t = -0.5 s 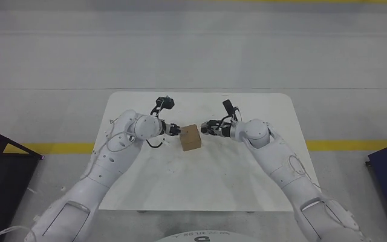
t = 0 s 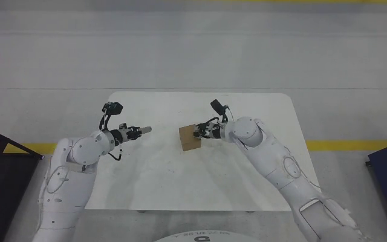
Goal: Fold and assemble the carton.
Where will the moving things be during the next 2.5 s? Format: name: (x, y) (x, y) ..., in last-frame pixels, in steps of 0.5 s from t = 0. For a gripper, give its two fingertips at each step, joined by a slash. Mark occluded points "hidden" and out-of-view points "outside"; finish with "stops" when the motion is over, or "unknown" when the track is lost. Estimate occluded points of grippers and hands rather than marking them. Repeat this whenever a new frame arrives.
robot's left gripper: (127, 128)/(152, 129) (130, 130)/(153, 130) (130, 130)/(153, 130) (134, 130)/(157, 131) (136, 129)/(160, 131) (143, 126)/(164, 128)
robot's right gripper: (193, 129)/(193, 129) (188, 130)/(188, 130) (187, 129)/(187, 129) (201, 128)/(202, 129) (201, 125)/(201, 125) (209, 113)/(210, 124)

